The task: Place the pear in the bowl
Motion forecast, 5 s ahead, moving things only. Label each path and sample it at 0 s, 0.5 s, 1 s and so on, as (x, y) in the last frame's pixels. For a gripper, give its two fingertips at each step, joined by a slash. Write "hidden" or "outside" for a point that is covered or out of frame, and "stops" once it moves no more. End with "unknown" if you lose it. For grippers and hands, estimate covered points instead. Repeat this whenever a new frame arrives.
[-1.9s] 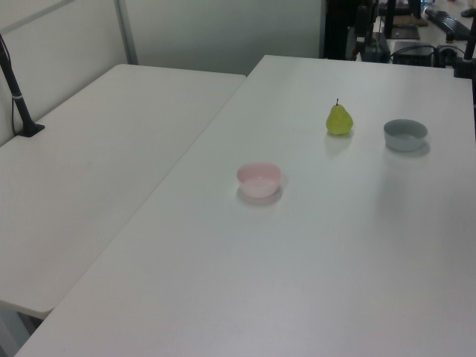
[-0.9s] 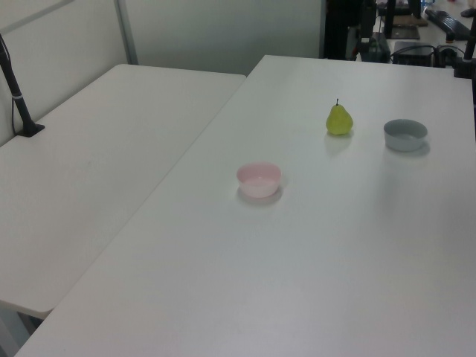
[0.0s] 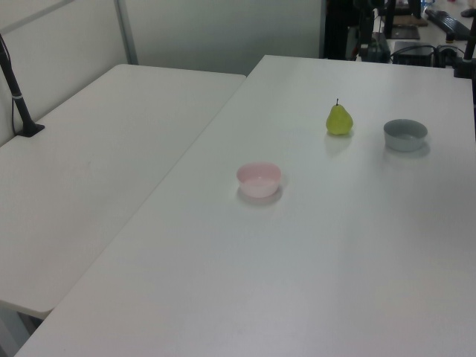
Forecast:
green pear: (339, 120) (339, 120) (339, 120) (338, 120) (340, 108) (347, 77) (350, 57) (336, 57) (304, 86) (276, 118) (266, 143)
gripper: (363, 42)/(363, 56) (351, 78)/(348, 92) (346, 104)/(342, 119) (342, 115)/(340, 125) (344, 106)/(341, 116) (354, 72)/(352, 80) (359, 46)/(357, 54) (344, 53)/(341, 61) (310, 79)/(304, 88) (281, 115)/(275, 125) (271, 137)/(267, 148)

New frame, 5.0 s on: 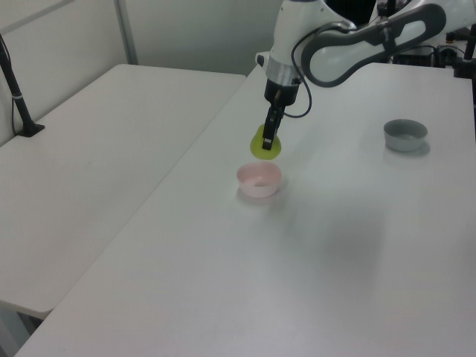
green pear: (266, 143) (260, 155) (258, 167) (257, 172) stops
gripper: (271, 137)/(267, 149) (265, 152)/(261, 164) (262, 162)/(258, 174) (263, 166)/(258, 178) (263, 158)/(256, 176) (269, 137)/(260, 154) (293, 100)/(284, 114) (334, 68)/(324, 80) (363, 41)/(352, 51) (360, 37)/(351, 47) (355, 37)/(346, 47)

